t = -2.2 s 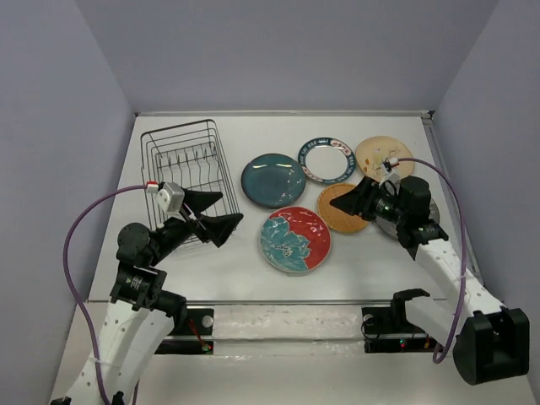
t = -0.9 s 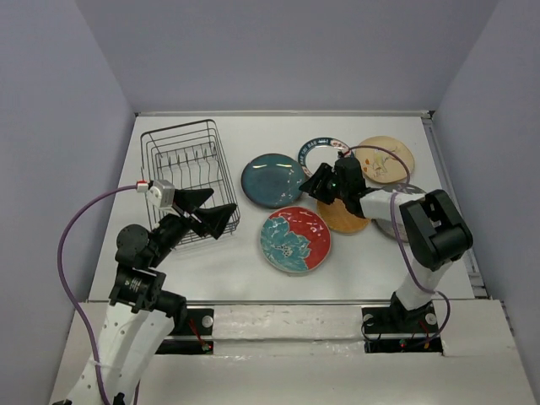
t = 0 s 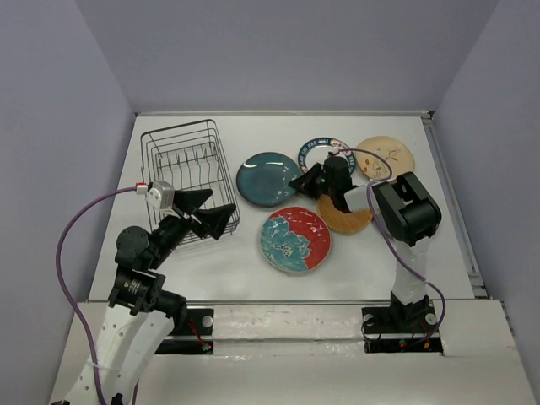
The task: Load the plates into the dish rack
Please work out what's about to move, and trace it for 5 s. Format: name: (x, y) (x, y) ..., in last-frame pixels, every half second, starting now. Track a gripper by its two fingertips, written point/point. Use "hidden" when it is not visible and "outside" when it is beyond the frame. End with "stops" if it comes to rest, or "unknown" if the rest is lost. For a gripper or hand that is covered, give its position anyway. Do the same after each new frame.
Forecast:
dark teal plate: (269, 180) (276, 162) (255, 132) (217, 125) (214, 133) (210, 136) (207, 146) (207, 151) stops
robot's left gripper: (212, 188)/(235, 202) (188, 185)/(216, 189) (149, 193)/(175, 180) (146, 200)/(170, 184) (148, 200)/(172, 185) (148, 200)/(172, 185) (148, 200)/(172, 184) (146, 200)/(169, 184) (150, 196)/(176, 183) (159, 192)/(185, 182) (162, 191)/(189, 182)
robot's right gripper: (291, 183)/(292, 184) (298, 162)/(300, 163) (282, 120)/(285, 121) (235, 123)/(238, 123) (234, 121)/(237, 121) (226, 130)/(229, 130) (203, 141)/(214, 139) (203, 150)/(222, 146) (238, 163)/(265, 157) (316, 246)/(337, 250) (316, 252)/(330, 260)

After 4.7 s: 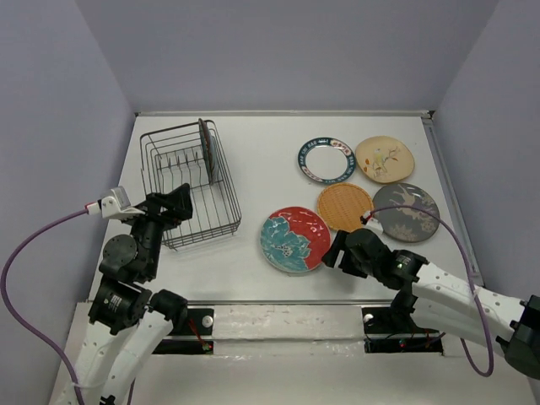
red plate with teal flower: (295, 240) (295, 240) (286, 235) (276, 178) (237, 133) (189, 119) (184, 132) (190, 138) (192, 146) (196, 150) (196, 152)
robot's left gripper: (162, 191)/(188, 181) (162, 191)/(189, 182) (161, 191)/(189, 182) (160, 190)/(187, 182) (145, 194)/(171, 181) (128, 200)/(152, 183) (123, 205)/(146, 186) (124, 205)/(148, 187) (126, 204)/(149, 187) (128, 202)/(152, 186) (132, 198)/(157, 182)
robot's right gripper: (323, 256)/(343, 263) (312, 247)/(321, 254) (310, 246)/(311, 247) (319, 199)/(320, 199) (270, 131)/(271, 131) (205, 116)/(206, 116) (205, 133)/(206, 133) (207, 135)/(208, 135) (204, 147)/(205, 147) (205, 154)/(208, 153) (204, 172)/(213, 169)

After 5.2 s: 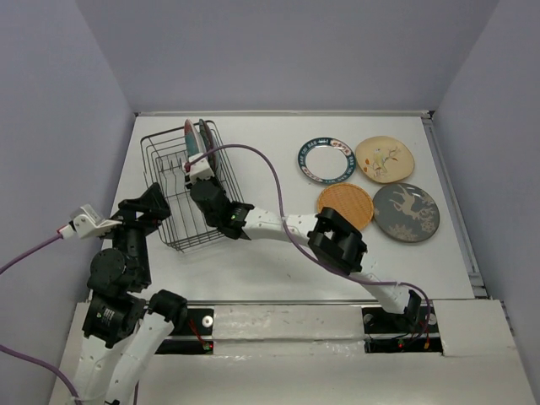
orange woven plate: (345, 208) (345, 208) (345, 208) (345, 208) (345, 208) (345, 207) (340, 202) (285, 175) (226, 151) (171, 130) (179, 138)
robot's left gripper: (132, 197)/(157, 180) (132, 195)/(157, 178) (148, 192)/(175, 179) (159, 199)/(187, 190) (162, 201)/(190, 194) (163, 201)/(191, 194) (164, 201)/(192, 195) (153, 203)/(181, 192) (112, 219)/(134, 200) stops
robot's right gripper: (201, 176)/(210, 172) (196, 183)/(214, 175) (246, 180)/(267, 174) (352, 210)/(364, 219) (360, 222)/(370, 236) (353, 220)/(356, 227) (360, 221)/(361, 222) (308, 184)/(309, 184) (212, 135)/(214, 135) (191, 142)/(192, 142) (195, 150)/(197, 150)

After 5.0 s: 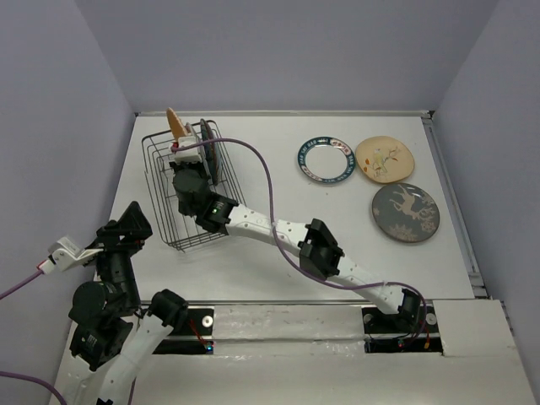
orange woven plate: (179, 138) (182, 144) (181, 148) (187, 167) (188, 168) (189, 168) (193, 167) (199, 166) (199, 166) (198, 165) (189, 164)
wire dish rack: (194, 185) (194, 185) (193, 184) (193, 184) (193, 184) (194, 184) (199, 183) (206, 181) stops
robot's left gripper: (114, 216)/(136, 198) (114, 216)/(136, 198) (114, 216)/(136, 198) (134, 206)/(160, 190) (142, 203)/(170, 188) (139, 200)/(167, 185) stops
robot's right gripper: (195, 149)/(197, 149) (197, 156)/(198, 156) (193, 157)/(198, 157) (190, 173)/(209, 169) (212, 175)/(235, 167) (240, 210)/(255, 204) (255, 195)/(259, 194) (260, 186)/(278, 180) (216, 176)/(223, 172) (207, 179)/(211, 177) (206, 170)/(208, 169)

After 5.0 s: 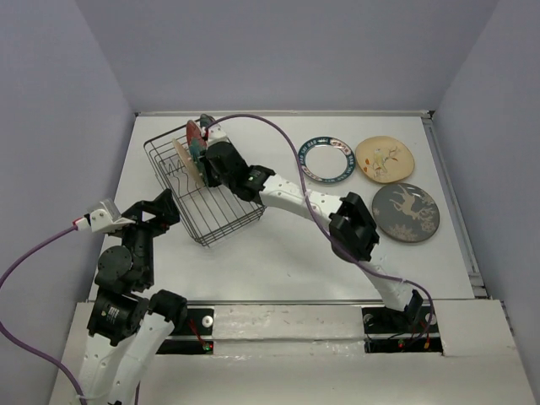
white plate with green lettered rim: (327, 159) (327, 159) (327, 159) (327, 159) (327, 159) (327, 159) (327, 159) (327, 159) (324, 159) (306, 137) (254, 103)
robot's left gripper: (140, 199)/(169, 186) (140, 199)/(169, 186) (136, 200)/(165, 185) (127, 204)/(155, 187) (127, 204)/(155, 187) (129, 203)/(157, 186) (133, 201)/(162, 186) (136, 201)/(164, 187) (136, 200)/(165, 187) (136, 200)/(165, 186) (131, 202)/(159, 186)
robot's right gripper: (206, 170)/(208, 169) (204, 172)/(213, 168) (186, 168)/(187, 167) (175, 181)/(176, 181) (194, 159)/(195, 159) (195, 158)/(197, 158) (285, 137)/(298, 141) (345, 169)/(354, 178) (340, 167)/(343, 171) (341, 154)/(341, 155) (284, 91)/(286, 91)

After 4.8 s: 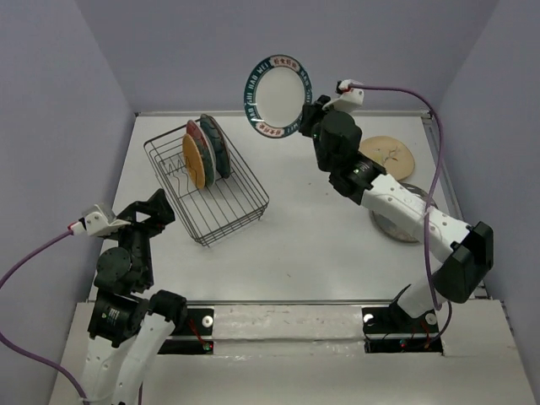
white plate with green lettered rim: (278, 96) (204, 118) (180, 134) (180, 145) (183, 147) (184, 154) (185, 160) stops
robot's left gripper: (133, 201)/(162, 186) (125, 207)/(152, 189) (122, 210)/(148, 191) (122, 210)/(148, 191) (122, 209)/(148, 191) (123, 209)/(148, 191) (123, 209)/(149, 191) (129, 206)/(156, 190) (143, 200)/(171, 187) (146, 200)/(175, 191) (145, 202)/(173, 195)
robot's right gripper: (311, 102)/(312, 103) (220, 104)/(222, 104) (203, 127)/(204, 127) (202, 142)/(203, 142) (202, 144)/(203, 144) (202, 153)/(203, 153) (194, 166)/(210, 162) (258, 145)/(280, 144) (404, 177)/(416, 192) (433, 218)/(440, 239) (416, 226)/(418, 233)

